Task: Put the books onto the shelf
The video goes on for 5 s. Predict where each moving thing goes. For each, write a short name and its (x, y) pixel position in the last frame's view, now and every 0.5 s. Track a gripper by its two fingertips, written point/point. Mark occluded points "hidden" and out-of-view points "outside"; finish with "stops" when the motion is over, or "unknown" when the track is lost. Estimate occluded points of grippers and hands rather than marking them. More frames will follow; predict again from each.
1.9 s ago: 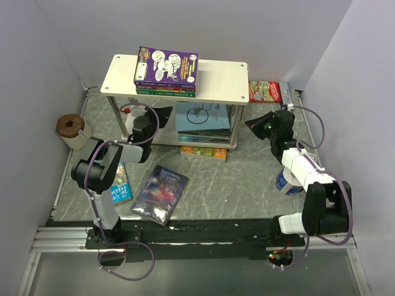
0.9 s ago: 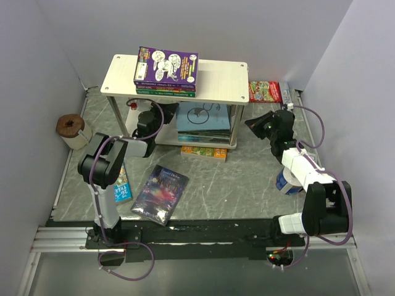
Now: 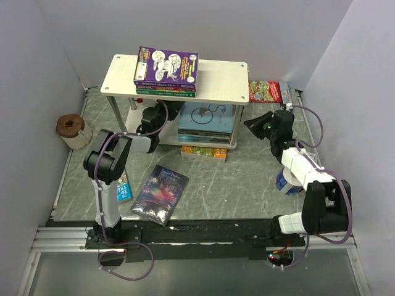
dark purple Robinson Crusoe book: (160, 195) (160, 195) (160, 195) (160, 195) (169, 196) (187, 203) (196, 208) (200, 208) (206, 204) (199, 185) (197, 170)
robot's left gripper: (184, 102)/(184, 101) (183, 102)/(184, 100) (164, 115)/(167, 111) (148, 166)/(161, 153) (141, 188)/(154, 174) (173, 202)/(184, 195) (173, 223)/(186, 218) (181, 224)/(188, 221) (193, 222)/(194, 222) (186, 203)/(186, 203) (186, 187)/(187, 187)
robot's right gripper: (246, 122)/(246, 122) (246, 122)/(246, 122) (259, 136)/(259, 136) (218, 180)/(226, 182) (206, 190)/(216, 191) (211, 195)/(221, 196) (213, 214)/(223, 215) (207, 218)/(215, 219) (211, 223)/(220, 223) (205, 201)/(211, 199) (204, 189)/(208, 189)

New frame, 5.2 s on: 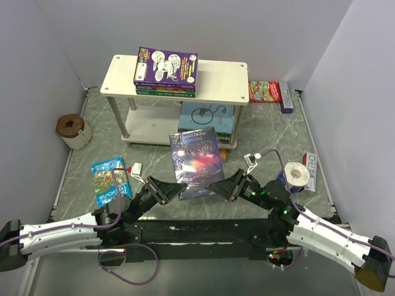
dark purple Robinson Crusoe book: (197, 163) (192, 176) (192, 189) (194, 188) (198, 184) (183, 155) (183, 135) (190, 119) (195, 116) stops
robot's left gripper: (186, 183)/(186, 182) (167, 181)/(168, 180) (172, 186)/(176, 188) (172, 188)/(172, 188) (176, 182)/(176, 182) (164, 158)/(165, 157) (164, 139)/(164, 138) (172, 117)/(172, 115) (179, 116)/(179, 114) (180, 116)/(180, 114) (179, 119)/(180, 116)
robot's right gripper: (206, 185)/(206, 185) (211, 190)/(212, 190) (216, 198)/(216, 197) (220, 197)/(219, 196) (220, 169)/(231, 166) (239, 153)/(255, 153) (241, 153)/(257, 154) (245, 152)/(262, 153) (248, 150)/(265, 152) stops

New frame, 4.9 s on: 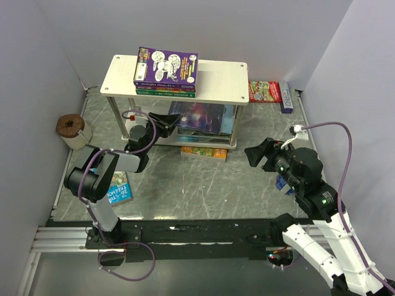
dark purple Robinson Crusoe book: (196, 115) (196, 115) (199, 115) (199, 115) (199, 115) (199, 115) (199, 115) (200, 115) (204, 115) stops
robot's left gripper: (179, 118)/(180, 114) (180, 119)/(181, 116) (182, 120)/(186, 116) (177, 121)/(184, 115) (169, 126)/(178, 120) (164, 123)/(171, 118) (169, 119)/(170, 118) (171, 120)/(172, 120) (176, 121)/(177, 120) (177, 119)/(179, 118) (162, 123)/(168, 118)

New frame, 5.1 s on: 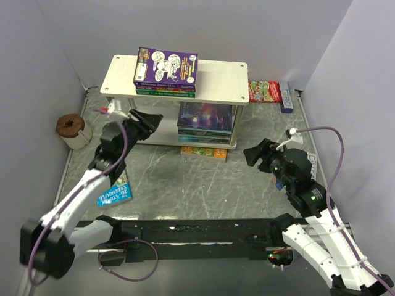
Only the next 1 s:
robot's left gripper: (155, 121)/(162, 116) (154, 174)/(169, 168) (152, 193)/(168, 186)
robot's right gripper: (246, 150)/(261, 154) (242, 165)/(258, 168) (234, 176)/(249, 180)

